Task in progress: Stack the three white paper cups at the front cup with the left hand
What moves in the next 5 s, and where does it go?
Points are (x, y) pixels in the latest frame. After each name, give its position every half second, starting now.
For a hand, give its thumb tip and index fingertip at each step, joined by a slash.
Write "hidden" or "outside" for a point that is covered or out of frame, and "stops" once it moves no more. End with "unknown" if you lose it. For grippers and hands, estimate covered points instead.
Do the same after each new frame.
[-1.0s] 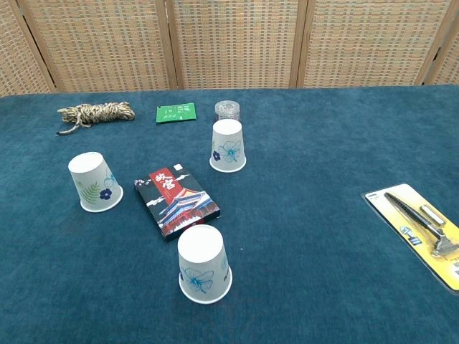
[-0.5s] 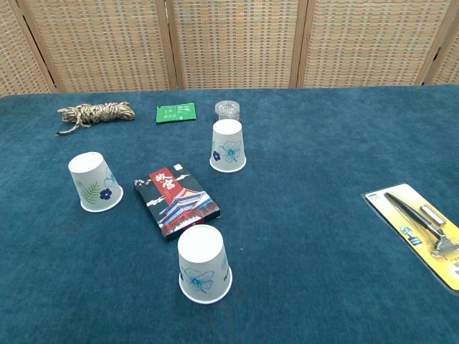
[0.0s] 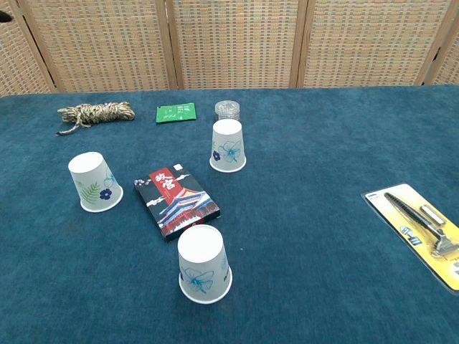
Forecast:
white paper cup with blue flowers: (228, 146) (228, 146) (228, 146) (228, 146) (230, 138) (216, 128) (171, 124) (155, 159) (173, 212) (197, 222) (204, 260)
silver and black robot hand: (0, 92)/(11, 19) (150, 101)/(191, 34) (212, 123)/(244, 75) (232, 150)/(256, 114) (237, 145)/(247, 127) (219, 136)/(234, 117) (166, 135)/(195, 112) (143, 174)/(183, 149) (158, 231)/(205, 205) (182, 242)/(227, 219) (184, 242)/(270, 204)

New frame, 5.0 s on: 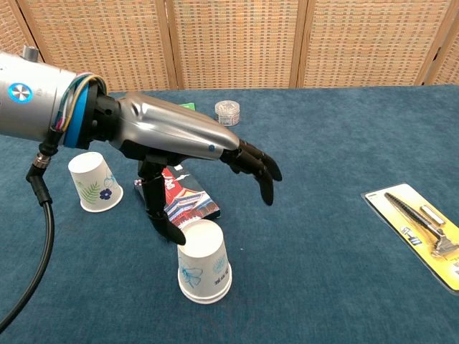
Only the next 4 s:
white paper cup with green fern and flowers: (95, 182) (95, 182) (95, 182) (96, 181) (100, 170) (121, 150) (173, 194) (189, 221) (201, 249)
silver and black robot hand: (184, 242)/(270, 204) (128, 147)/(200, 84) (52, 170)/(110, 113) (77, 185)/(122, 140) (88, 174)/(111, 153) (103, 154)/(133, 129) (147, 196)/(191, 171) (163, 224)/(211, 201) (146, 169)/(219, 101)

